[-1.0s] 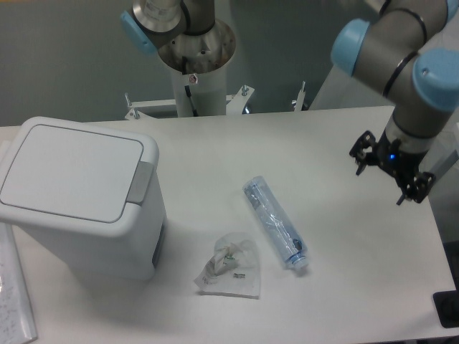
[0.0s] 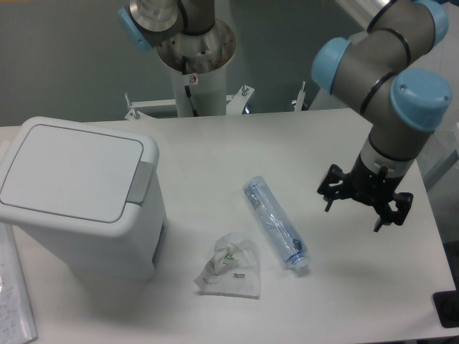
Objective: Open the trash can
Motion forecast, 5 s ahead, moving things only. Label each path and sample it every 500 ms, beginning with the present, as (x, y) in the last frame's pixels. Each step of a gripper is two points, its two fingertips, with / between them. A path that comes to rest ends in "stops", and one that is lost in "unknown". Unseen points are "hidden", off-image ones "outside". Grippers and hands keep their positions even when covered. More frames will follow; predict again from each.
white trash can lid: (71, 173) (71, 173) (71, 173) (71, 173) (71, 173) (71, 172) (69, 170) (68, 167) (32, 152) (11, 146) (10, 147)
gripper: (375, 227)/(330, 209) (341, 230)/(291, 217) (265, 192)/(214, 175) (223, 205)/(172, 183) (195, 214)/(147, 189) (186, 214)/(139, 189) (187, 214)/(139, 189) (187, 212)/(139, 188) (188, 212)/(141, 189) (203, 209)/(152, 187) (259, 228)/(205, 209)

